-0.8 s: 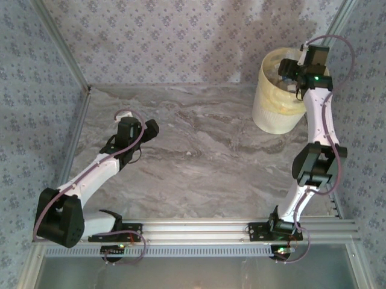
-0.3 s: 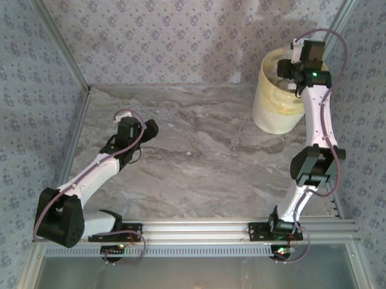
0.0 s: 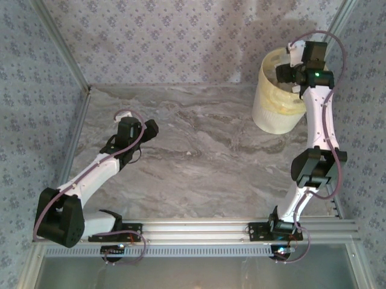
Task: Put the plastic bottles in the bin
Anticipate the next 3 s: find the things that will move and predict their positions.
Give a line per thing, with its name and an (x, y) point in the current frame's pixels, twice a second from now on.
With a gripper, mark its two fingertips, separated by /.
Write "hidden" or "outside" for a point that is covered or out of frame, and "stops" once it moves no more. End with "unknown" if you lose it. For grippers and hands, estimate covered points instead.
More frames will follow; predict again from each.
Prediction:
clear plastic bottle with blue label: (288, 66) (293, 74) stops
robot's left gripper: (134, 133)/(152, 124) (134, 133)/(152, 124) (133, 133)/(151, 124) (106, 131)/(126, 120) (84, 145)/(104, 133) (96, 146)/(116, 138) (106, 142)/(126, 138)
robot's right gripper: (282, 71)/(300, 67) (284, 69)/(308, 66) (287, 66)/(310, 66) (269, 90)/(294, 92) (268, 132)/(289, 140) (265, 140)/(285, 146) (261, 137)/(281, 140)

